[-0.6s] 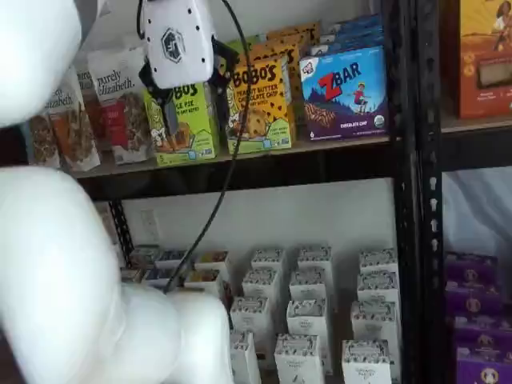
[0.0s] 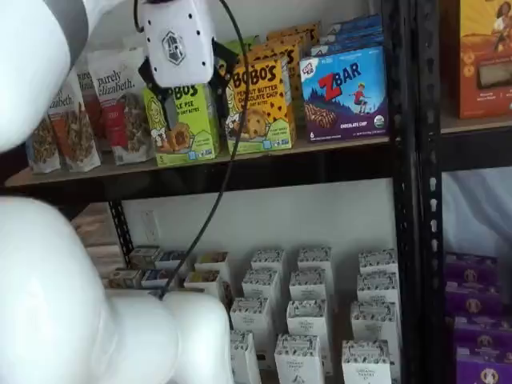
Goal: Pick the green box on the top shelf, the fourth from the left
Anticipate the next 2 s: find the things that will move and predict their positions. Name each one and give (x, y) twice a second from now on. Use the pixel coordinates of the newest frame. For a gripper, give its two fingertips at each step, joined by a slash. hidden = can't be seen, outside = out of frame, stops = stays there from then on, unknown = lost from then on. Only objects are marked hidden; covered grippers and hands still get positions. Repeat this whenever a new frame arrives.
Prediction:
white gripper with black fingers: (172, 130)/(224, 122) (171, 126)/(221, 118) (167, 118)/(215, 111) (166, 108)/(212, 101) (166, 103)/(210, 96)

